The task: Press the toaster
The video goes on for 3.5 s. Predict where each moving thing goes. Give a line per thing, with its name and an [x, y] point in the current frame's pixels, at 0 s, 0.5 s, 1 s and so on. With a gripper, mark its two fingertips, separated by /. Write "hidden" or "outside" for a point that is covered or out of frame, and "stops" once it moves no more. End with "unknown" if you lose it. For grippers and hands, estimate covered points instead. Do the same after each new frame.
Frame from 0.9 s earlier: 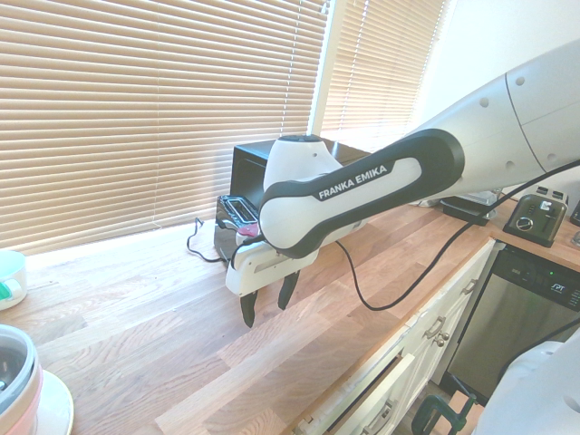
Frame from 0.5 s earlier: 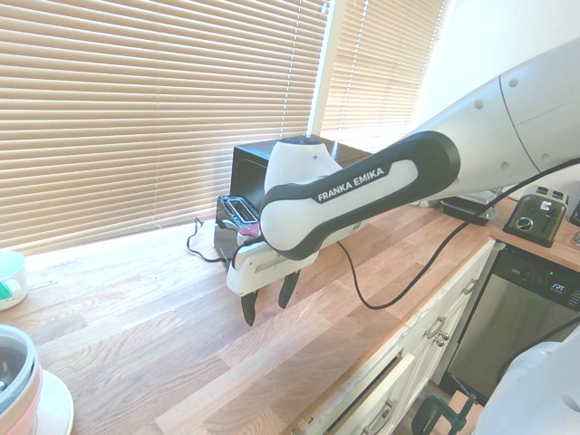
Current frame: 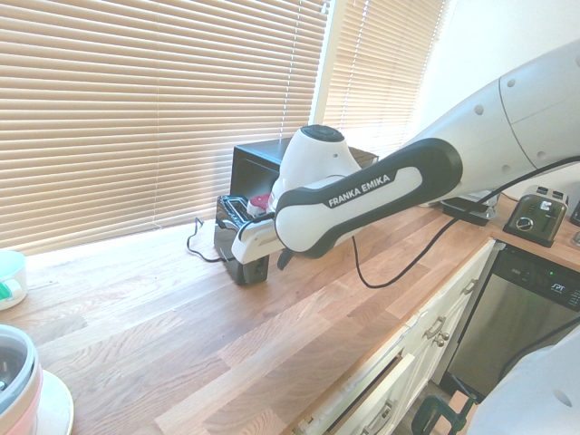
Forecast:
robot gripper: [248, 283]/[280, 269] [248, 247]/[279, 237] [245, 236]/[272, 228] [244, 230]/[265, 225] [249, 233]/[259, 230] [253, 236]/[256, 235] [254, 241]/[257, 240] [256, 247]/[258, 246]

